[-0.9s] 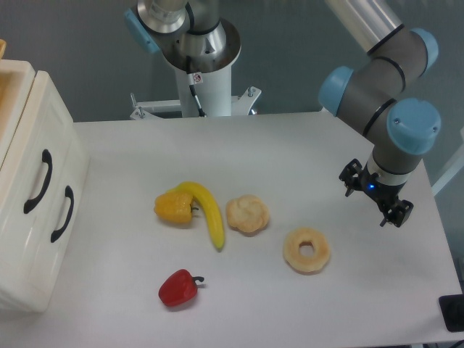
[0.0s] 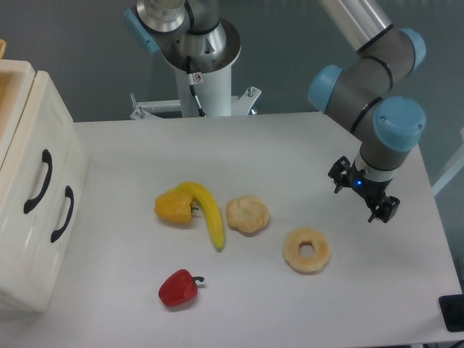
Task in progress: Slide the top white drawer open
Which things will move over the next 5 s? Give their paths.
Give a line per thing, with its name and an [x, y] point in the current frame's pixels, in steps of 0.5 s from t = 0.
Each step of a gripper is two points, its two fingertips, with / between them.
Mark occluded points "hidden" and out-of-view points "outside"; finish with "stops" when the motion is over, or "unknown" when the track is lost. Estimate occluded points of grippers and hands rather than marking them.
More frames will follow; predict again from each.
gripper: [370, 219]/[339, 192] [346, 223]/[311, 202] [311, 219]/[273, 202] [257, 211]/[217, 196] [182, 204]/[140, 192] [134, 198]/[91, 180] [102, 194]/[58, 175] [89, 195]/[44, 175] [87, 197]/[43, 178] [87, 198]/[44, 179] [93, 200]/[49, 182]

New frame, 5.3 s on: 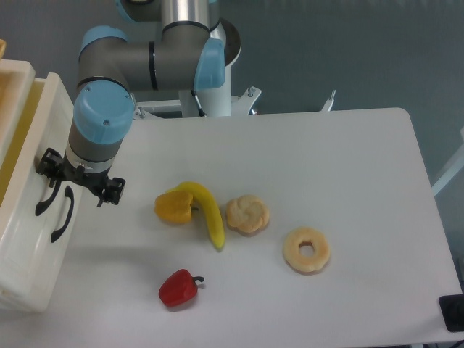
top white drawer: [34, 173] [37, 176] [41, 179] [48, 183] [51, 185] [51, 185] [51, 185] [55, 186] [59, 188] stops
gripper: [100, 202]/[56, 184] [108, 204]/[65, 187] [121, 205]/[77, 190] [140, 210]/[96, 196] [151, 211]/[106, 198] [149, 210]/[105, 197] [143, 208]/[99, 195] [151, 210]/[106, 198] [164, 211]/[120, 200] [180, 212]/[135, 203] [226, 215]/[182, 208]

